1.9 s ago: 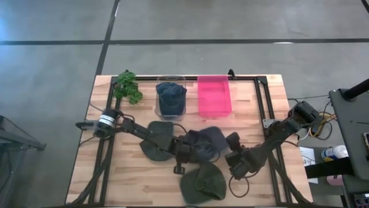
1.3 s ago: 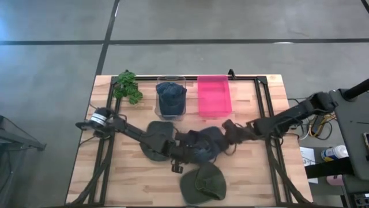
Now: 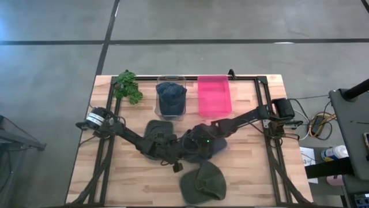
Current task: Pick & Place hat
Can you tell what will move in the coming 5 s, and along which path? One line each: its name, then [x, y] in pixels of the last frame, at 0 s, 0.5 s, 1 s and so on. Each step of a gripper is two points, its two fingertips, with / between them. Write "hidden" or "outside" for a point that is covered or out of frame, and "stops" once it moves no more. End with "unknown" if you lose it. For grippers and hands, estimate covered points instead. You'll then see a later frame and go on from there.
blue baseball cap: [202, 146] [202, 145] [202, 145] [205, 145] [212, 146] [219, 147] [227, 149] [228, 150] [223, 149] stops
robot's left gripper: [187, 154]/[187, 154] [188, 153]/[188, 153] [190, 151]/[190, 151] [191, 150]/[191, 150] [193, 151]/[193, 151] [201, 144]/[201, 144] [210, 154]/[210, 154] [211, 154]/[211, 154] [200, 147]/[200, 147] [206, 148]/[206, 148] [211, 147]/[211, 147]
robot's right gripper: [193, 148]/[193, 144] [191, 144]/[192, 140] [192, 145]/[192, 144] [199, 139]/[199, 139] [218, 133]/[218, 133] [213, 146]/[213, 146] [221, 147]/[221, 147] [235, 147]/[235, 146] [238, 159]/[239, 152] [230, 171]/[229, 164] [229, 174]/[230, 167]

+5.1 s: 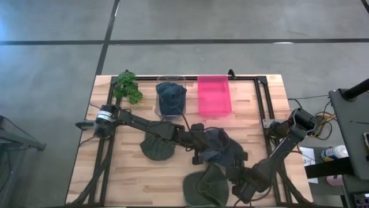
blue baseball cap: [221, 148] [220, 148] [220, 148] [220, 148] [219, 148] [219, 148] [219, 147] [219, 146] [219, 141] [219, 136] [199, 120]
robot's left gripper: [211, 147]/[211, 147] [211, 146]/[211, 146] [206, 147]/[206, 147] [203, 146]/[203, 146] [198, 148]/[198, 148] [190, 146]/[190, 146] [190, 145]/[190, 145] [189, 144]/[189, 144] [190, 145]/[190, 145] [184, 136]/[184, 136] [167, 117]/[167, 117]
robot's right gripper: [230, 174]/[230, 167] [228, 173]/[229, 166] [222, 173]/[222, 167] [220, 170]/[221, 164] [221, 164]/[222, 158] [217, 160]/[218, 154] [221, 170]/[221, 162] [216, 164]/[217, 152] [213, 154]/[215, 144] [215, 147]/[215, 147] [210, 123]/[210, 122]

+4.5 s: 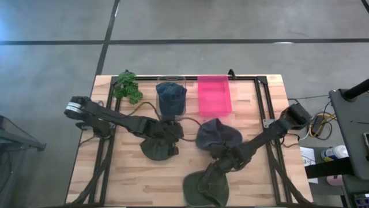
blue baseball cap: [219, 136] [199, 120] [179, 103] [164, 91] [167, 94] [170, 96] [174, 98] [177, 101] [180, 101] stops
blue baseball cap: [171, 98] [171, 99] [171, 99] [171, 100] [172, 102] [173, 103] [175, 104] [178, 105] [180, 106] stops
green baseball cap: [158, 141] [158, 141] [158, 141] [158, 142] [158, 145] [157, 146] stops
clear plastic bin: [171, 98] [171, 98] [171, 99] [171, 99] [171, 101] [173, 103] [175, 104] [178, 105] [181, 106] stops
robot's left gripper: [184, 136]/[184, 136] [167, 117]/[167, 117] [145, 97]/[145, 97] [139, 94]/[139, 94] [139, 96]/[139, 96] [144, 101]/[144, 101] [152, 96]/[152, 96] [165, 100]/[165, 100] [166, 90]/[166, 90] [166, 93]/[166, 93] [171, 89]/[171, 89]
robot's right gripper: [215, 147]/[215, 147] [210, 123]/[210, 122] [183, 98]/[183, 98] [168, 90]/[168, 90] [172, 98]/[173, 97] [186, 98]/[189, 97] [188, 103]/[191, 102] [188, 105]/[191, 103] [193, 105]/[196, 102] [197, 106]/[200, 102] [192, 103]/[197, 95]

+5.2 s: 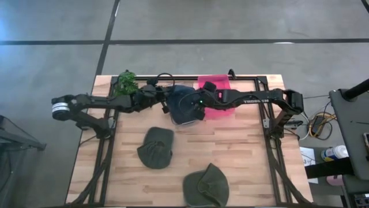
robot's left gripper: [173, 90]/[173, 90] [166, 80]/[166, 80] [167, 91]/[167, 91] [175, 95]/[175, 95] [166, 81]/[166, 81] [161, 95]/[161, 95] [165, 98]/[165, 98] [163, 89]/[163, 89] [150, 111]/[150, 111] [143, 132]/[143, 132] [142, 139]/[142, 139]
robot's right gripper: [193, 104]/[197, 94] [192, 92]/[195, 84] [186, 93]/[189, 87] [181, 98]/[183, 93] [183, 86]/[185, 79] [196, 98]/[197, 92] [188, 104]/[188, 99] [192, 95]/[192, 90] [200, 107]/[201, 102] [195, 138]/[196, 133] [189, 149]/[191, 145]

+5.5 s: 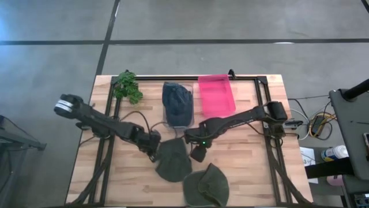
green baseball cap: [174, 160] [181, 160] [184, 161] [184, 160] [194, 145] [224, 90] [216, 88] [214, 93] stops
green baseball cap: [206, 187] [214, 189] [217, 190] stops
robot's left gripper: [157, 153]/[157, 153] [165, 157]/[165, 157] [167, 154]/[167, 154] [167, 154]/[167, 154] [163, 143]/[163, 143] [164, 136]/[164, 136] [165, 131]/[165, 131] [165, 130]/[165, 130] [166, 126]/[166, 126] [166, 123]/[166, 123] [165, 112]/[165, 112]
robot's right gripper: [199, 152]/[202, 147] [198, 144]/[201, 143] [189, 146]/[193, 145] [189, 147]/[190, 146] [198, 134]/[198, 134] [235, 89]/[236, 88] [226, 83]/[226, 83] [224, 91]/[226, 89] [225, 103]/[226, 102] [218, 95]/[222, 90] [205, 104]/[209, 98]

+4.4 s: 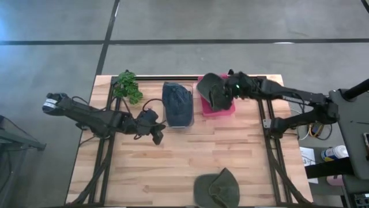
green baseball cap: [214, 91] [214, 91] [212, 91] [207, 90] [202, 88] [212, 84] [221, 126] [223, 149] [222, 152] stops
robot's left gripper: [166, 126]/[166, 126] [165, 112]/[165, 112] [164, 109]/[164, 109] [164, 109]/[164, 109] [163, 109]/[163, 110] [165, 109]/[165, 109] [167, 109]/[167, 109] [185, 131]/[185, 131] [195, 138]/[195, 142] [191, 139]/[190, 143] [195, 141]/[194, 145]
robot's right gripper: [220, 93]/[222, 89] [206, 104]/[210, 98] [203, 103]/[206, 97] [207, 95]/[208, 93] [200, 88]/[200, 88] [214, 79]/[214, 79] [223, 114]/[223, 114] [223, 138]/[223, 138] stops

